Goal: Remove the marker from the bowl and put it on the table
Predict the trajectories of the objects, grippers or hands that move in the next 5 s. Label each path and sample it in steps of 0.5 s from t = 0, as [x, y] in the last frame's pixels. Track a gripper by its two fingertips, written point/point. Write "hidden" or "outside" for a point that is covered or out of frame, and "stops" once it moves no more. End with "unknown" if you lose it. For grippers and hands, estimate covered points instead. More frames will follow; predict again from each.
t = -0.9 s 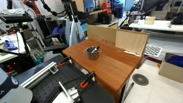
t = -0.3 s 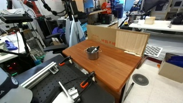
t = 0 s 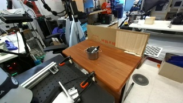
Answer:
gripper: [77, 22]/[72, 21] [79, 25]/[74, 23] [83, 32]/[79, 29] [88, 39]/[84, 35] [93, 44]/[88, 39] [95, 48]/[91, 43] [96, 53]/[92, 47] [97, 50]/[94, 45] [100, 50]/[97, 44] [100, 51]/[97, 47] [100, 49]/[100, 48]

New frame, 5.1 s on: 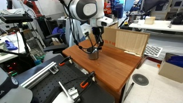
black and white marker: [95, 51] [95, 50] [99, 51] [103, 52] [107, 53] [108, 59] [108, 63] stops
gripper: [100, 49]/[100, 48] [101, 48]/[100, 46] [108, 37]/[107, 36] [117, 42]/[116, 40] [116, 52]/[115, 50] [117, 59]/[116, 57] [117, 66]/[116, 64] [118, 66]/[116, 64] [118, 67]/[115, 60] [120, 67]/[115, 59] [123, 57]/[117, 50]

